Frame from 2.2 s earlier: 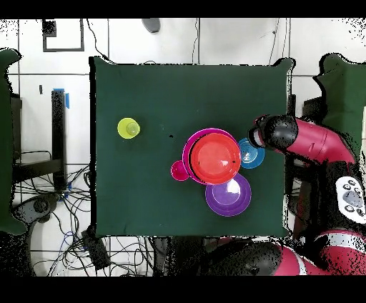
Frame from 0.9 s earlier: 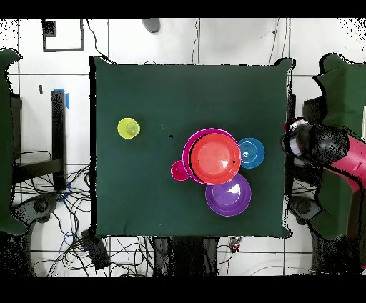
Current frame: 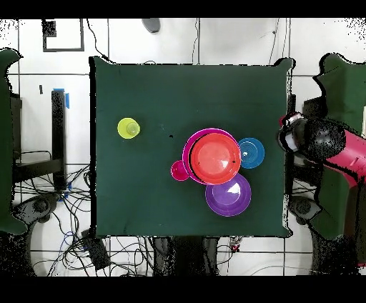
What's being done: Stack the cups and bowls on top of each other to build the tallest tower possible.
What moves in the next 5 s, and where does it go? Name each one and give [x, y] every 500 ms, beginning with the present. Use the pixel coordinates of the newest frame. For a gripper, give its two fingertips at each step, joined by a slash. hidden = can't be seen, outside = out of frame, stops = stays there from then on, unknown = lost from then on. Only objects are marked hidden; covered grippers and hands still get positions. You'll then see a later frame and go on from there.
gripper: [288, 122]/[293, 133] [284, 118]/[289, 129] [277, 114]/[283, 124] [272, 112]/[278, 122] [270, 111]/[276, 122] [266, 111]/[272, 121] [261, 110]/[267, 120] [258, 111]/[266, 120] [257, 110]/[266, 118] [253, 111]/[262, 118] [244, 120]/[253, 126]

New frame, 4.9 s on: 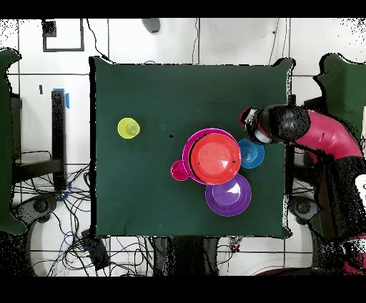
gripper: [245, 119]/[254, 125] [237, 125]/[247, 130] [235, 123]/[244, 128] [235, 123]/[245, 129] [234, 127]/[244, 133] [234, 127]/[243, 133] [239, 130]/[248, 135] [246, 137]/[256, 142] [251, 142]/[260, 147] [252, 140]/[262, 145] [252, 137]/[261, 142]

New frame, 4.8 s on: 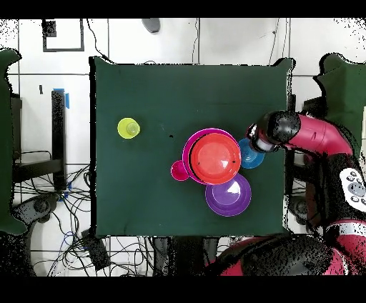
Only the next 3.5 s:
gripper: [253, 138]/[262, 143] [249, 136]/[259, 141] [242, 126]/[252, 131] [237, 116]/[247, 121] [225, 110]/[235, 115] [226, 120]/[236, 124] [251, 127]/[261, 133] [270, 129]/[279, 136]

